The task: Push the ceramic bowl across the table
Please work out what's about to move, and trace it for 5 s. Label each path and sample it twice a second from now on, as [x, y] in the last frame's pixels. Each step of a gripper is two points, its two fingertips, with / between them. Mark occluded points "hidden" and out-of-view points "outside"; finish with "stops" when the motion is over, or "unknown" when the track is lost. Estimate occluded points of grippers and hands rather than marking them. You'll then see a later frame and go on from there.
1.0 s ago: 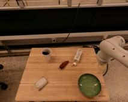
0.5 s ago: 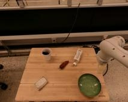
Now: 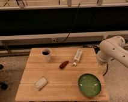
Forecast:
robot's right gripper: [99, 73]/[95, 59] [99, 73]/[95, 59] [100, 76]/[96, 62] [103, 79]/[99, 64] [103, 81]/[100, 66] [104, 82]/[100, 67] [104, 83]/[101, 68] [104, 85]/[101, 70] [104, 86]/[101, 71] [104, 88]/[101, 73] [103, 88]/[101, 76]

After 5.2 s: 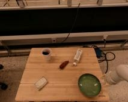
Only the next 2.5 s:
robot's right gripper: [102, 87]/[101, 78] [102, 88]/[100, 80] [101, 89]/[100, 83] [98, 87]/[98, 86] [97, 86]/[97, 85] [94, 87]/[93, 84]

